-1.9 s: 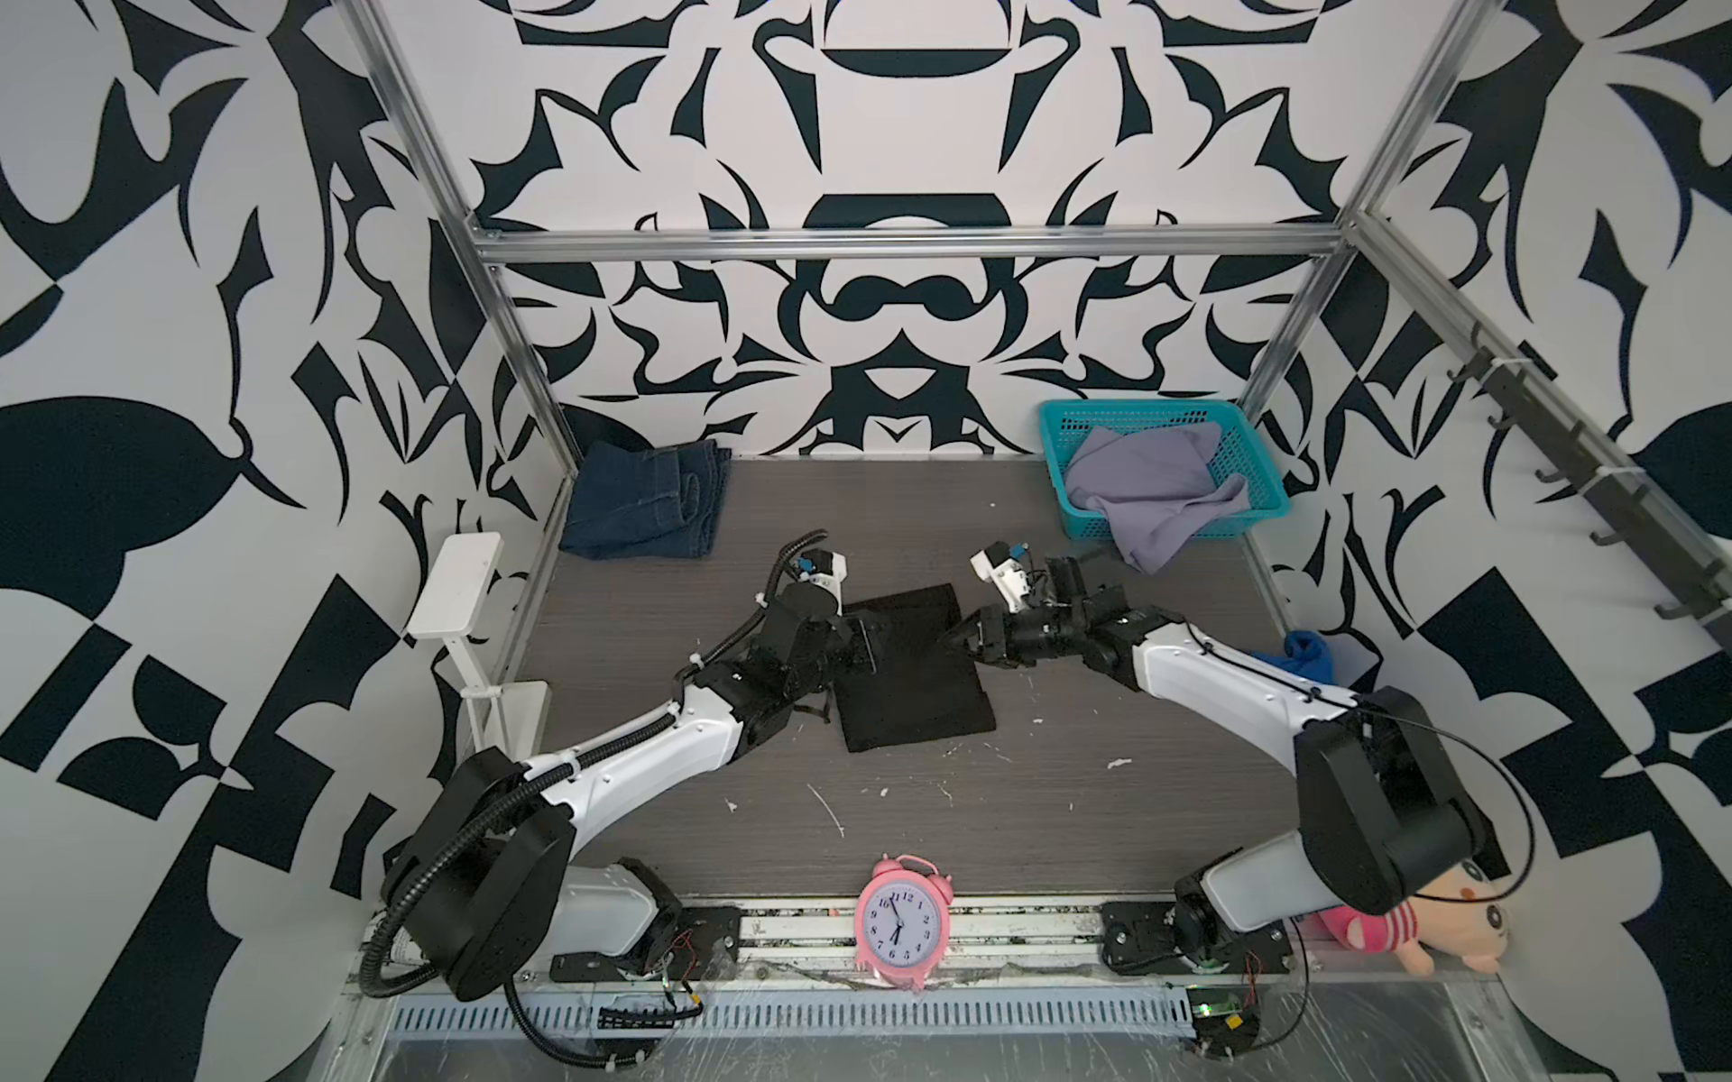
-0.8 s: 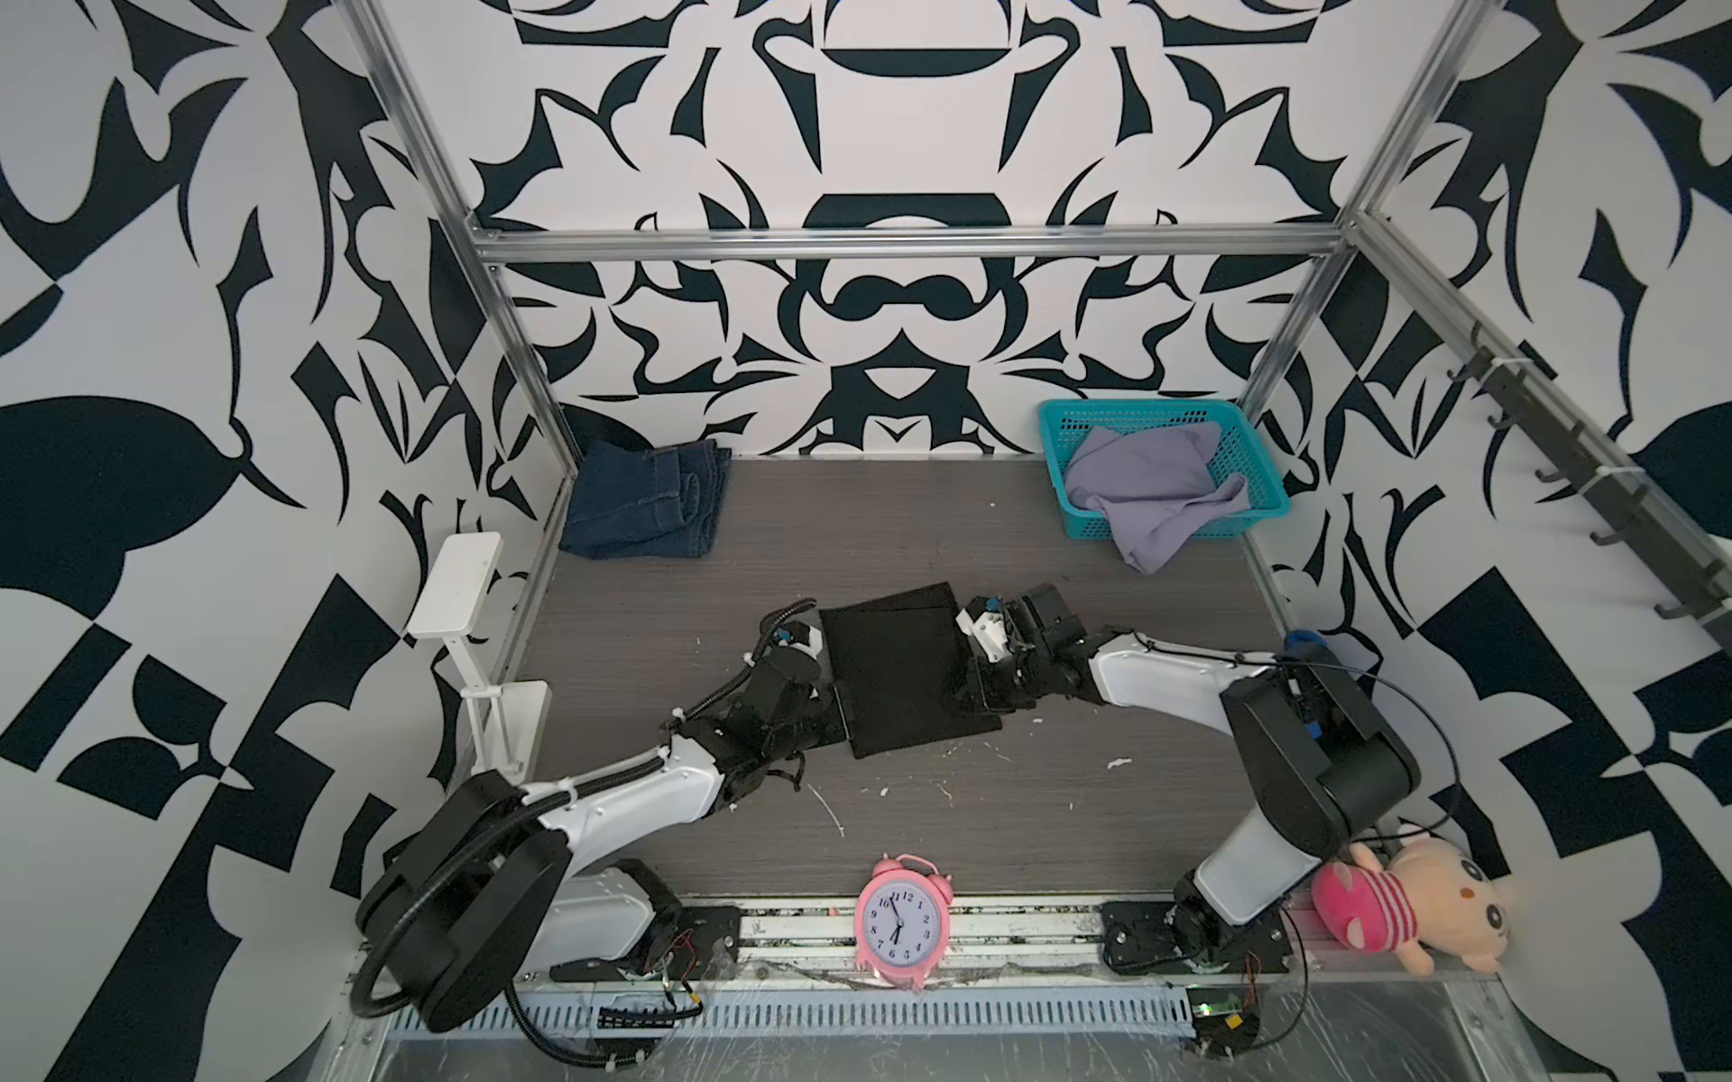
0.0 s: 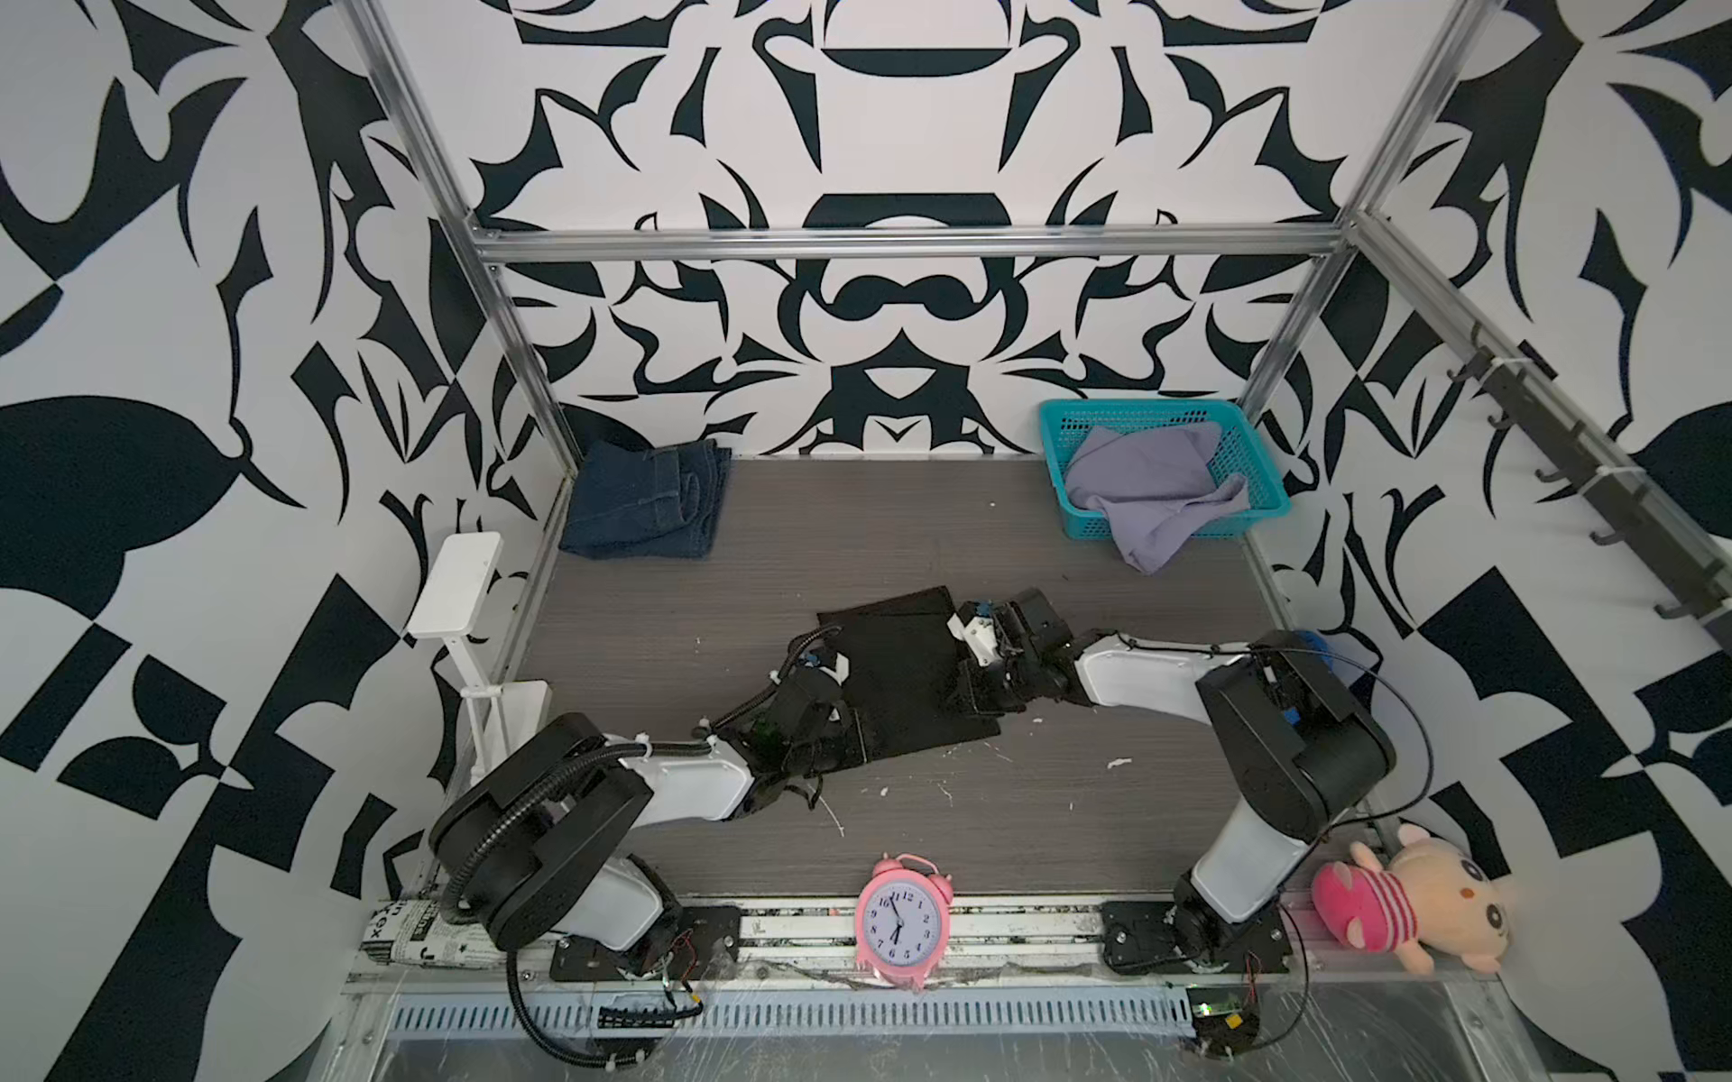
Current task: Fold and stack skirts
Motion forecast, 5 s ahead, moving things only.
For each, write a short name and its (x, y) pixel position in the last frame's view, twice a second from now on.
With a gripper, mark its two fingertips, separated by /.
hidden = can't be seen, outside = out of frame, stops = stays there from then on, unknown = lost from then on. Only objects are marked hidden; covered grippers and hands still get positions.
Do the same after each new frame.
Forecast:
black folded skirt: (907, 674) (907, 675) (907, 676) (907, 676) (907, 675) (907, 672) (903, 665) (888, 652) (845, 614) (779, 555) (714, 483)
robot's left gripper: (880, 734)/(881, 734) (830, 624)/(835, 622) (857, 621)/(858, 621) (824, 578)/(845, 568) (816, 681)/(850, 658) (831, 703)/(857, 685) (854, 684)/(865, 676) (839, 675)/(842, 673) (805, 603)/(809, 603) (750, 534)/(754, 535) (693, 458)/(696, 458)
robot's right gripper: (938, 703)/(943, 703) (917, 620)/(925, 620) (899, 621)/(907, 623) (899, 596)/(914, 599) (919, 638)/(960, 639) (927, 648)/(971, 651) (921, 654)/(956, 657) (921, 656)/(958, 659) (887, 644)/(924, 636) (853, 620)/(895, 609) (814, 614)/(854, 603)

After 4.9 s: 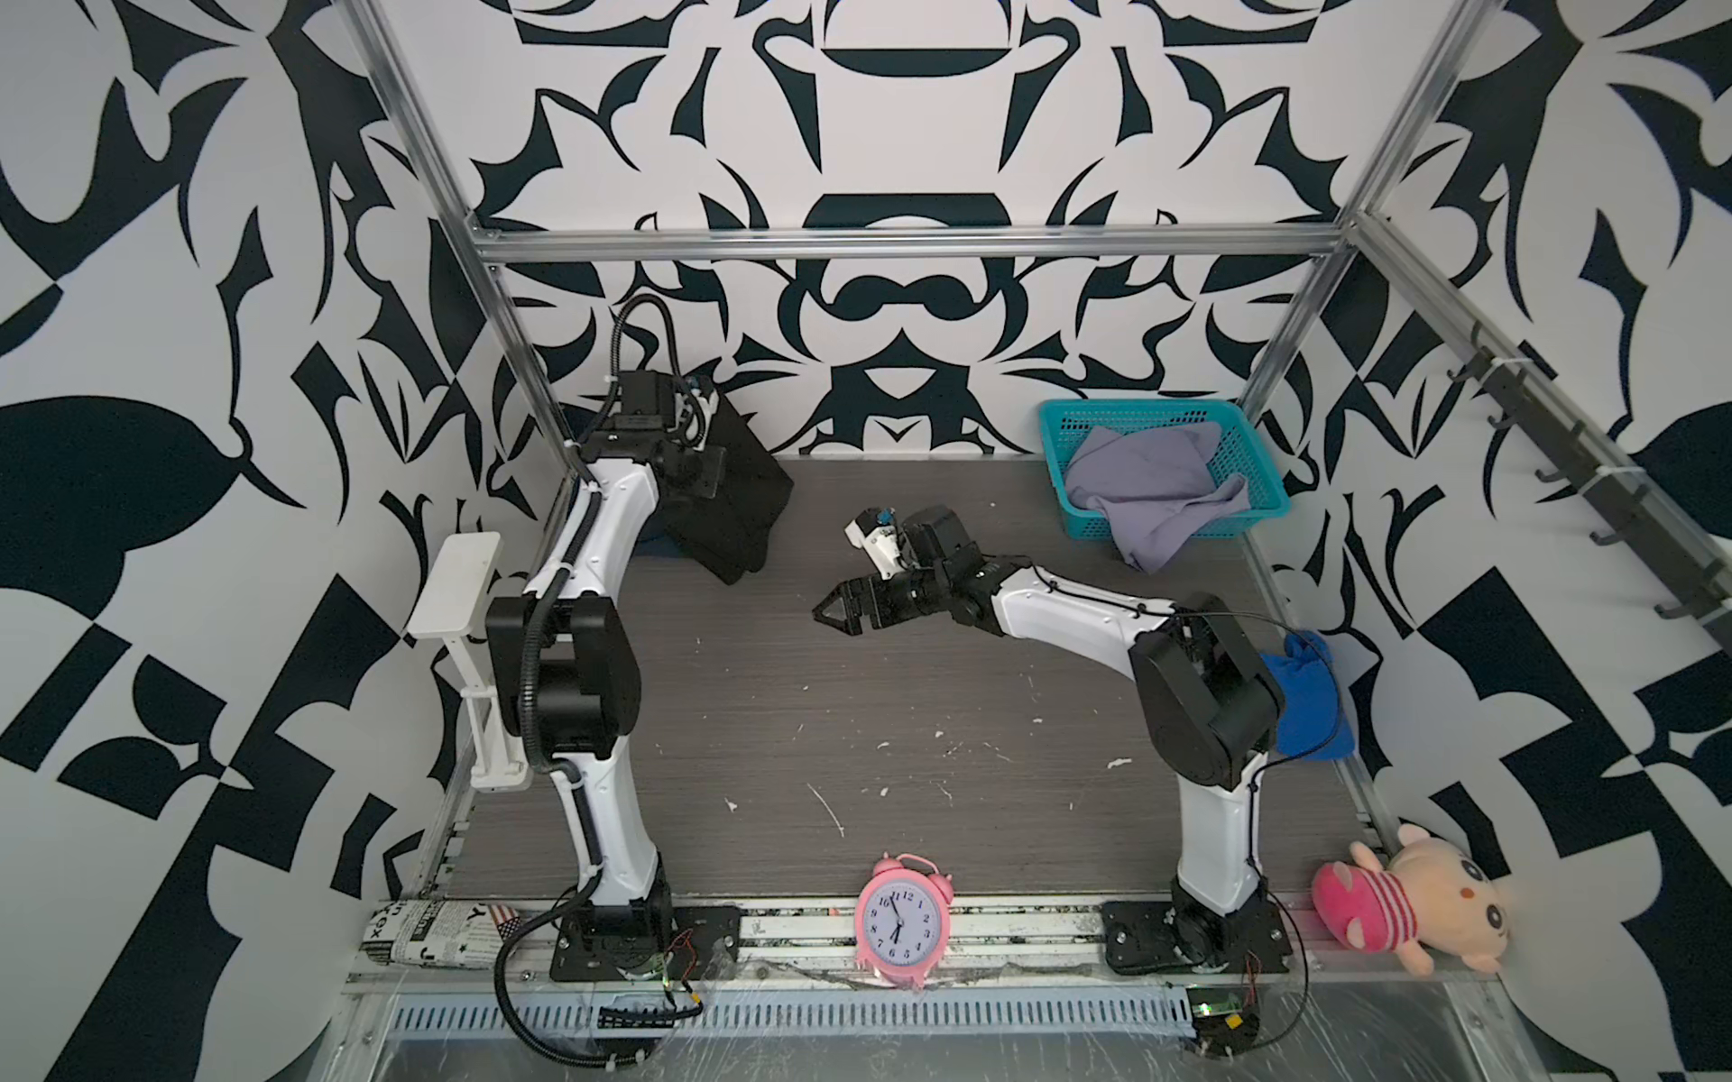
black folded skirt: (720, 490) (689, 456) (668, 453) (649, 459) (636, 479) stops
robot's left gripper: (708, 467)/(711, 468) (677, 416)/(680, 416) (666, 410)/(669, 411) (612, 449)/(615, 449) (570, 463)/(623, 468) (561, 365)/(616, 373) (652, 453)/(710, 462) (654, 471)/(711, 492) (678, 490)/(698, 499) (678, 484)/(682, 486) (659, 462)/(663, 464)

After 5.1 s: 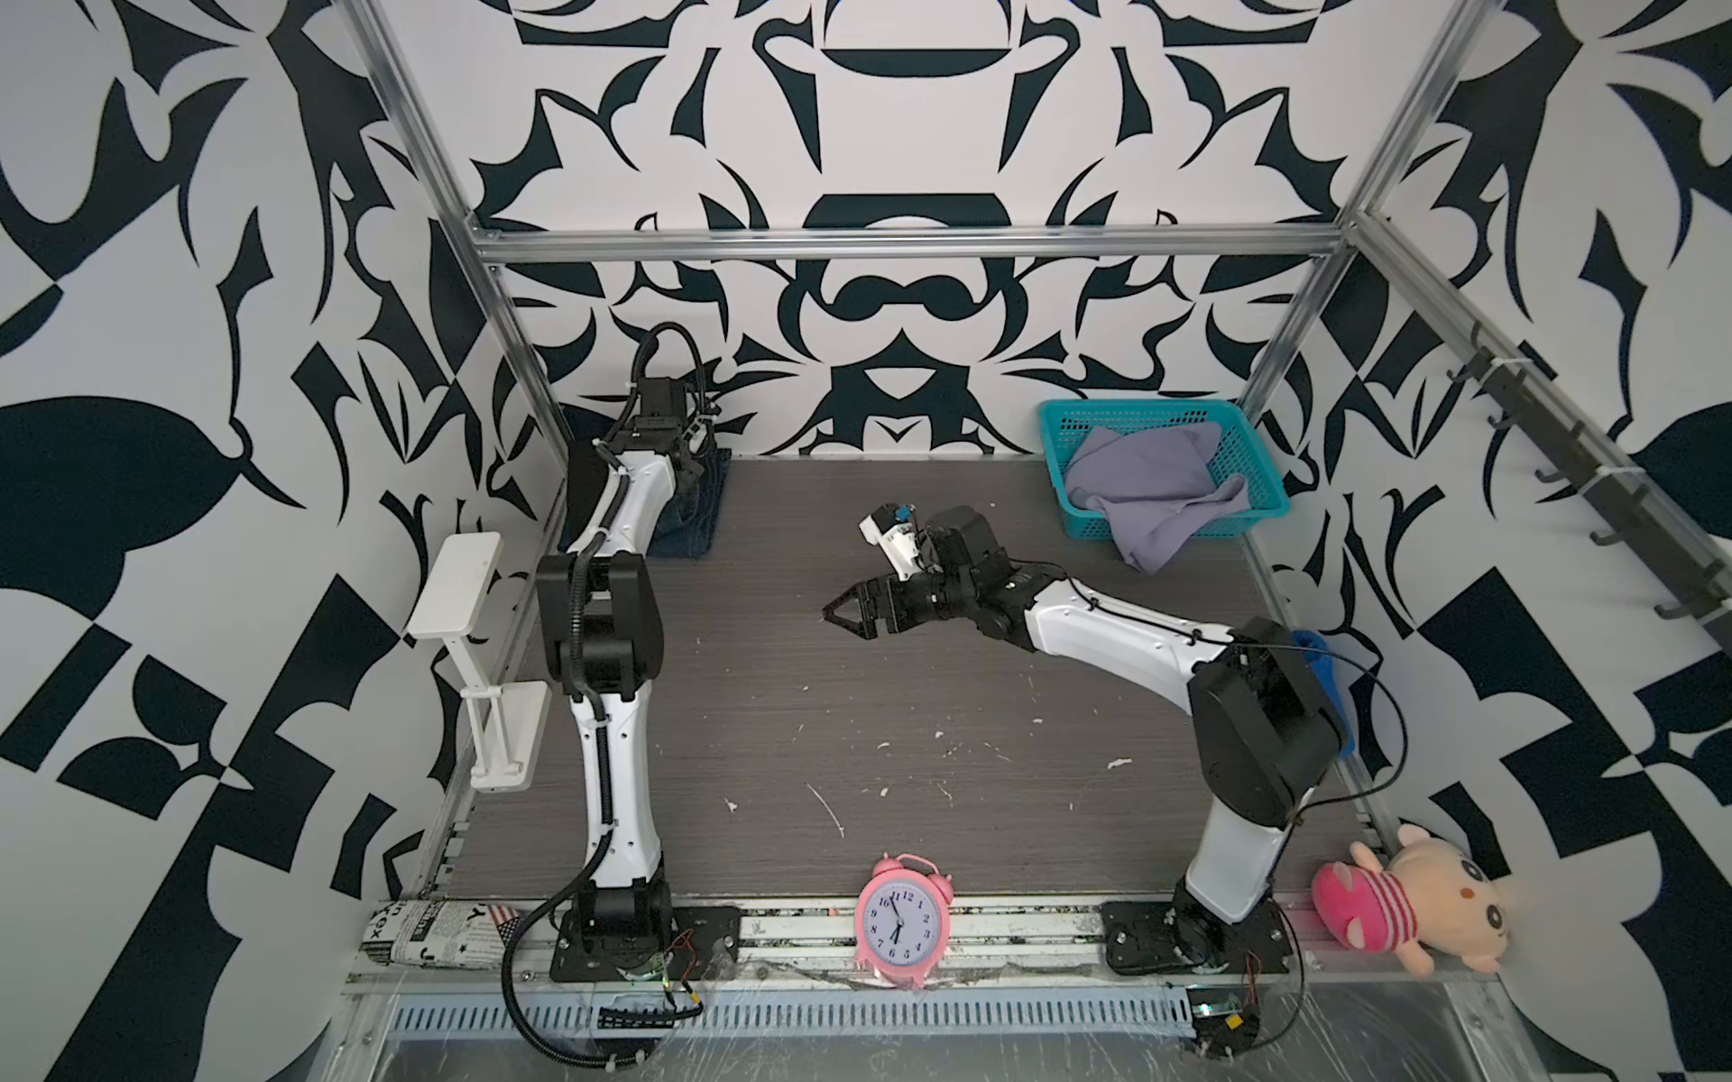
robot's left gripper: (659, 464)/(662, 466) (667, 493)/(669, 496) (650, 463)/(688, 505) (604, 374)/(615, 378) (640, 465)/(649, 465) (649, 481)/(661, 480) (678, 356)/(739, 362) (916, 460)/(975, 481) (975, 493)/(1031, 514) stops
robot's right gripper: (824, 612)/(862, 599) (824, 612)/(862, 599) (823, 611)/(860, 599) (825, 600)/(861, 589) (831, 599)/(868, 589) (832, 593)/(870, 585) (910, 503)/(959, 504) (1080, 424)/(1146, 437) (1111, 462)/(1173, 473) (1141, 458)/(1201, 471) (1147, 458)/(1151, 460)

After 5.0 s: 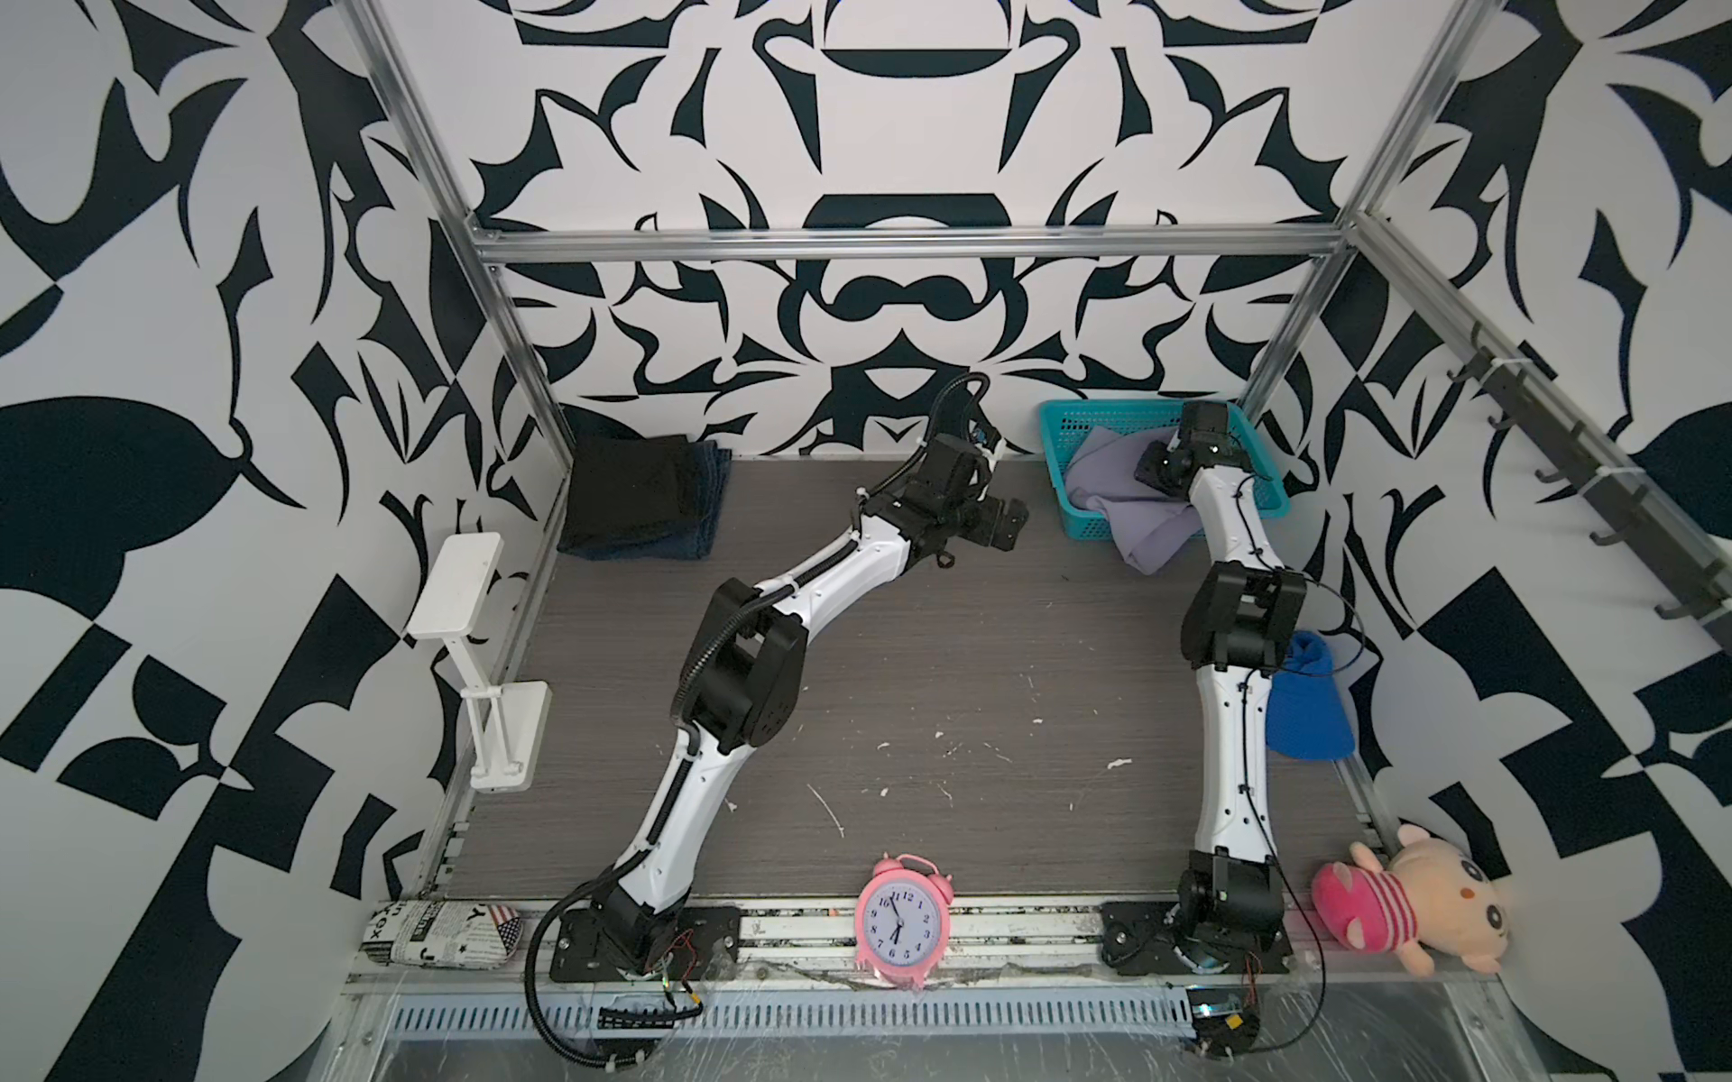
robot's left gripper: (971, 495)/(1028, 516) (971, 451)/(1032, 477) (965, 437)/(1030, 470) (952, 448)/(1017, 482) (944, 462)/(1008, 497) (938, 463)/(1002, 497) (937, 463)/(1001, 497) (933, 467)/(998, 501) stops
robot's right gripper: (1147, 458)/(1151, 460) (1164, 395)/(1164, 395) (1178, 354)/(1178, 354) (1170, 404)/(1207, 422) (1173, 451)/(1218, 472) (1138, 456)/(1160, 471) (1141, 402)/(1141, 402) (1168, 395)/(1211, 419) (1166, 482)/(1215, 505) (1144, 507)/(1181, 529) (1164, 500)/(1165, 500)

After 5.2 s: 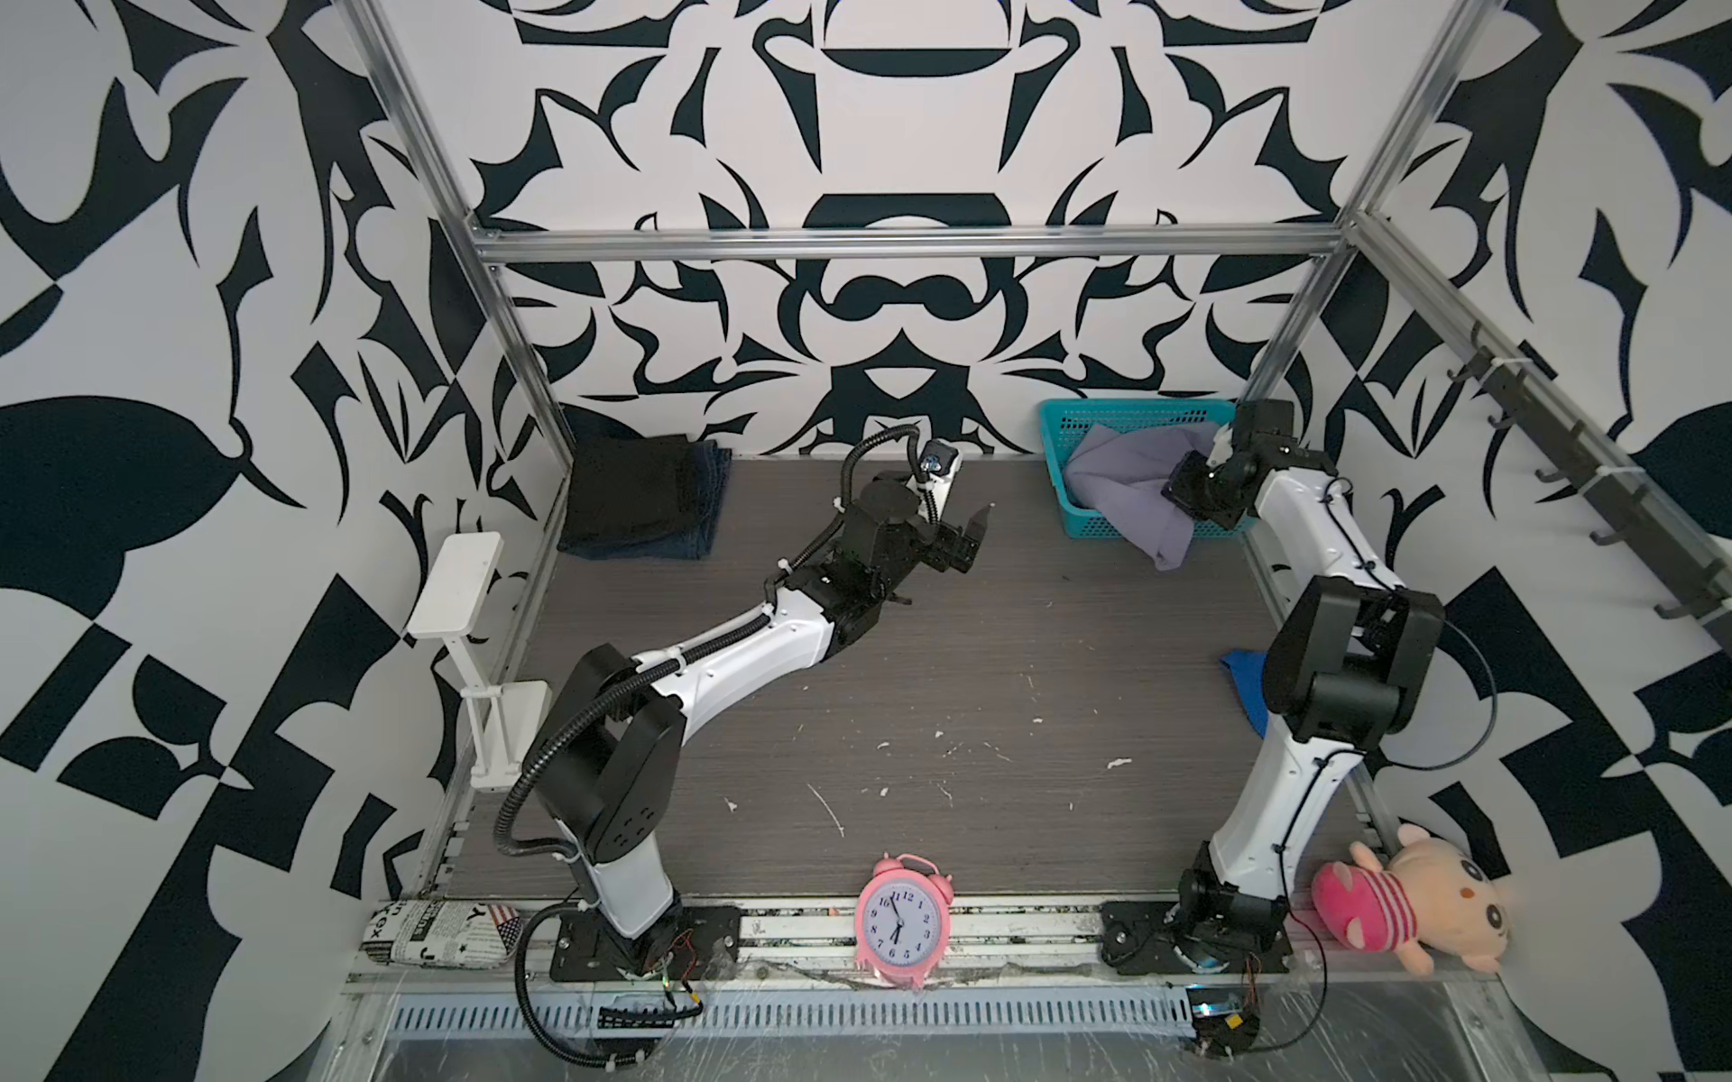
lavender skirt: (1145, 484) (1176, 417) (1074, 484) (939, 586) (909, 631) (905, 633) (905, 630) (906, 626) (902, 631) (894, 642) (886, 653)
robot's left gripper: (923, 476)/(989, 510) (890, 466)/(961, 500) (833, 492)/(909, 535) (834, 646)/(886, 689) (801, 625)/(840, 641) (769, 685)/(819, 689) (818, 735)/(863, 738) (838, 714)/(840, 714) (798, 704)/(800, 704) (792, 708)/(795, 709) (777, 686)/(780, 686)
robot's right gripper: (1169, 488)/(1170, 489) (1210, 326)/(1211, 326) (1183, 260)/(1183, 260) (965, 472)/(965, 473) (1008, 473)/(1036, 495) (1006, 548)/(1044, 562) (1023, 598)/(1059, 613) (1026, 603)/(1031, 607) (1021, 604)/(1034, 611) (1009, 653)/(1021, 659) (1016, 638)/(1016, 638)

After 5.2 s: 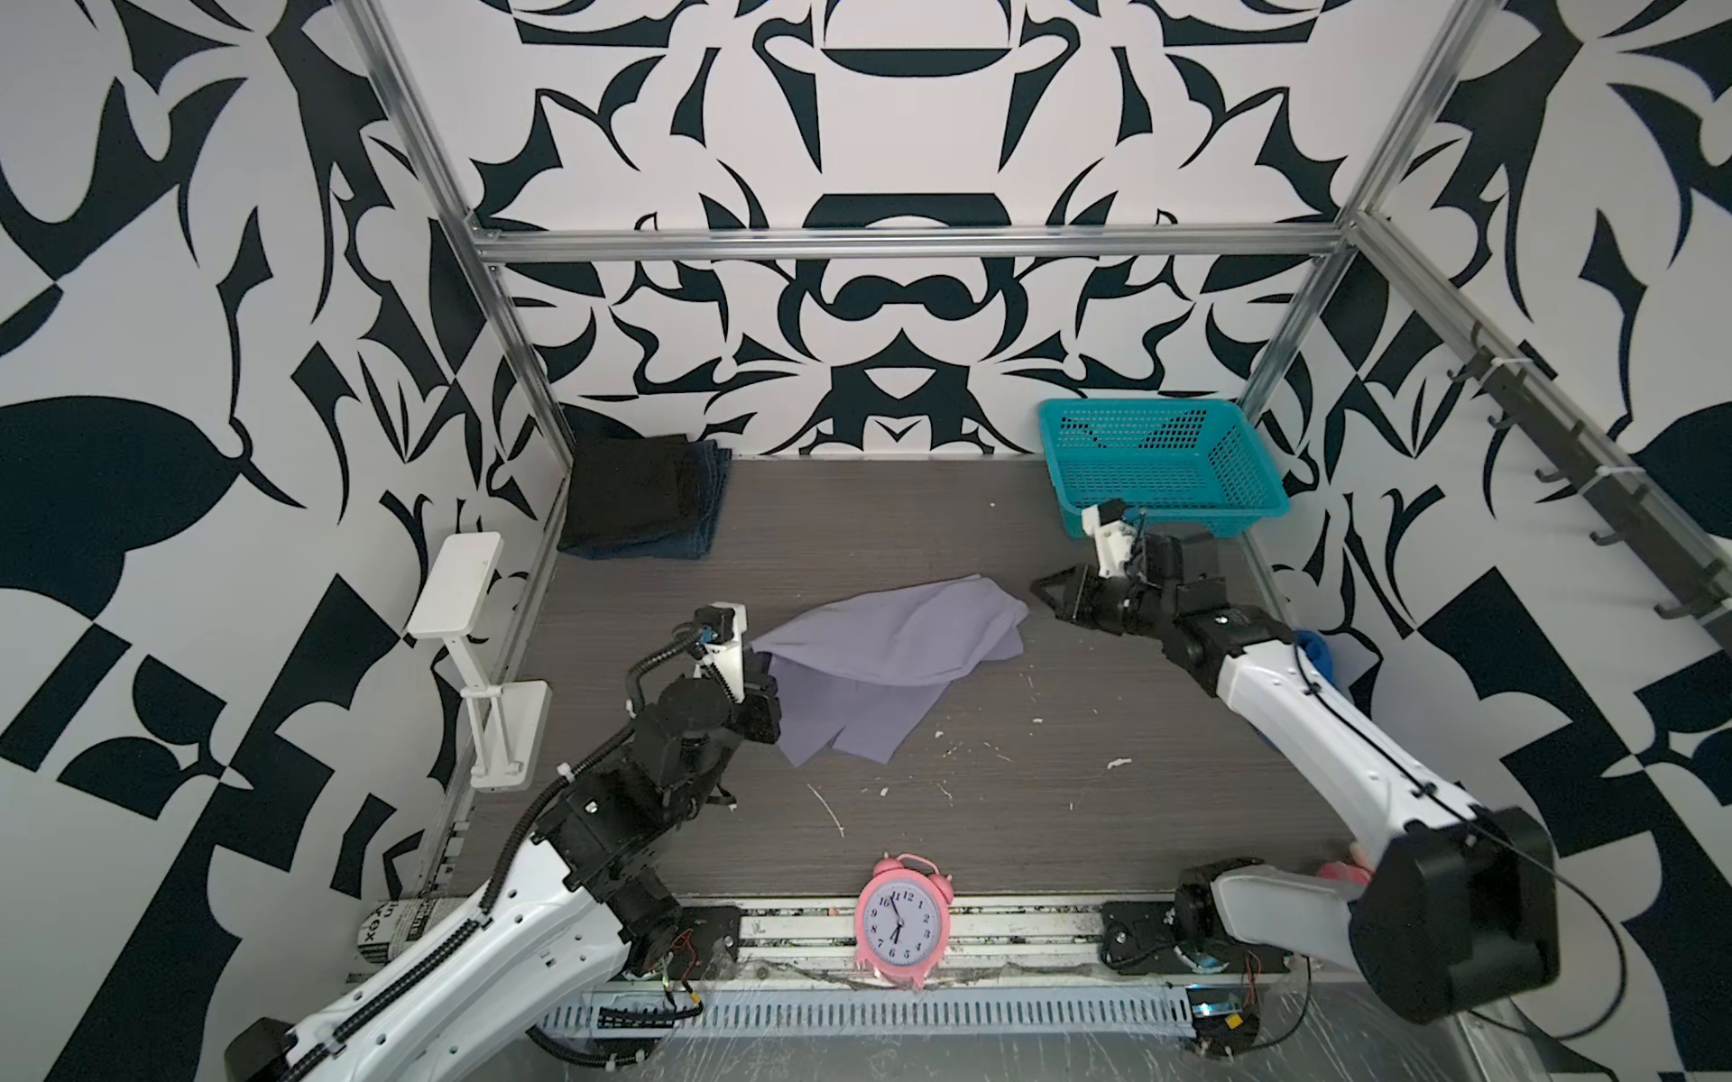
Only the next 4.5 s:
lavender skirt: (882, 657) (755, 738) (755, 736) (752, 733) (752, 735) (752, 735) (779, 717) (915, 619) (947, 671) (917, 655)
robot's left gripper: (767, 648)/(769, 649) (755, 569)/(758, 570) (778, 590)/(781, 592) (767, 587)/(769, 588) (761, 593)/(764, 594) (763, 598)/(765, 599) (747, 594)/(750, 595) (723, 581)/(726, 583) (715, 601)/(718, 603) (761, 559)/(764, 560)
robot's right gripper: (1033, 585)/(1033, 585) (1094, 509)/(1101, 509) (919, 709)/(940, 709) (871, 742)/(885, 746) (885, 777)/(902, 779) (856, 772)/(864, 773) (899, 672)/(900, 672) (1077, 512)/(1077, 512) (1139, 537)/(1140, 537) (1061, 517)/(1062, 517)

